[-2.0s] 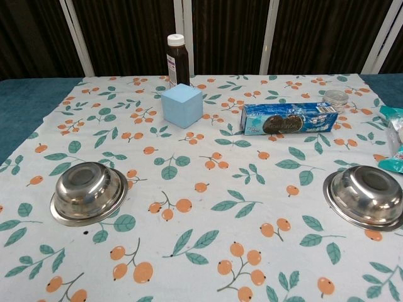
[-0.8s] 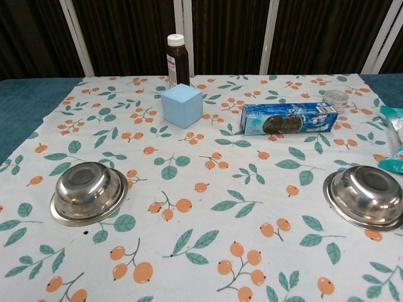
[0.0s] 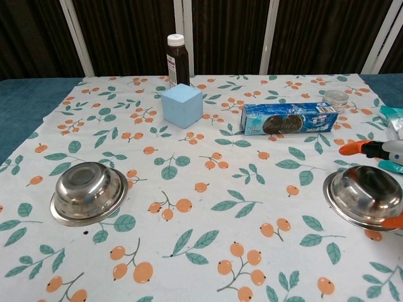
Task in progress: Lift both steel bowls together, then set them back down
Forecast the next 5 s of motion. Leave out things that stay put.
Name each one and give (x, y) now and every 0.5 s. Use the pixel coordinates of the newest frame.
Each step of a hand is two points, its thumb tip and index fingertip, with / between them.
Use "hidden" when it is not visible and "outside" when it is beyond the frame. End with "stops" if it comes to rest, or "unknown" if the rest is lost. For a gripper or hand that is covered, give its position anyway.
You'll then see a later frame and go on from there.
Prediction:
steel bowl: (89, 194) (89, 194) (89, 194) (89, 194) (89, 194) (89, 194) (89, 194) (89, 194) (93, 194) (104, 182) (112, 125)
steel bowl: (366, 198) (366, 199) (366, 198) (363, 190) (365, 175) (373, 164) (382, 157) (386, 155) (390, 153) (393, 140) (402, 112)
left robot hand: outside outside outside outside outside (13, 199)/(56, 129) (44, 208)/(86, 143) (72, 220)/(114, 157) (84, 222)/(122, 159) (93, 210)/(128, 153) (105, 157)/(132, 89)
right robot hand: (382, 223)/(340, 151) (373, 227)/(334, 165) (371, 224)/(335, 170) (369, 217)/(332, 161) (371, 204)/(332, 144) (378, 193)/(341, 134) (385, 186)/(350, 127) (389, 184)/(353, 126) (393, 182)/(357, 124) (395, 170)/(360, 111) (401, 141)/(375, 82)

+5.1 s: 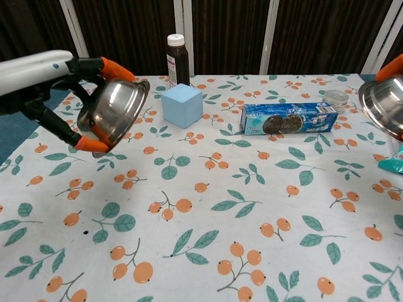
steel bowl: (113, 116) (115, 54) (136, 36) (152, 26) (171, 25) (196, 41) (210, 38) (225, 41) (213, 37) (192, 30) (232, 39)
steel bowl: (402, 108) (380, 42) (355, 1) (345, 8) (318, 22) (302, 31) (289, 39) (288, 40) (291, 33) (282, 34) (277, 39)
left robot hand: (107, 149)/(133, 79) (117, 94)/(132, 9) (145, 78)/(151, 0) (166, 69)/(166, 0) (191, 73)/(186, 0) (215, 94)/(214, 0) (228, 91)/(229, 0) (241, 94)/(248, 0) (230, 92)/(238, 0) (213, 84)/(213, 0) (247, 92)/(262, 0)
right robot hand: (402, 137)/(377, 78) (374, 56)/(359, 12) (378, 0)/(355, 0) (377, 1)/(344, 0) (340, 3)/(318, 0) (321, 9)/(302, 0) (304, 18)/(288, 0) (303, 17)/(287, 0) (309, 8)/(290, 0) (300, 9)/(281, 0) (290, 14)/(276, 0)

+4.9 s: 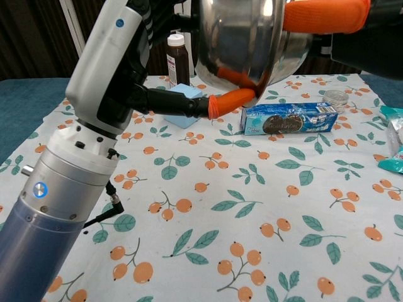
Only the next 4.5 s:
steel bowl: (240, 41) (200, 31) (134, 39) (75, 98) (66, 138) (74, 161) (87, 178) (95, 188) stops
steel bowl: (272, 42) (297, 28) (344, 36) (379, 93) (378, 145) (369, 176) (363, 191) (356, 200) (348, 203) (348, 203)
left robot hand: (254, 94)/(271, 0) (220, 86)/(229, 0) (136, 94)/(164, 0) (64, 135)/(102, 60) (53, 168)/(92, 105) (61, 189)/(98, 132) (68, 200)/(108, 140) (61, 191)/(105, 122) (48, 174)/(92, 98) outside
right robot hand: (283, 17)/(271, 0) (319, 1)/(297, 0) (355, 40)/(336, 0) (392, 119)/(347, 60) (396, 174)/(340, 116) (385, 206)/(332, 149) (378, 220)/(328, 157) (374, 222)/(325, 154) (368, 218)/(321, 158) outside

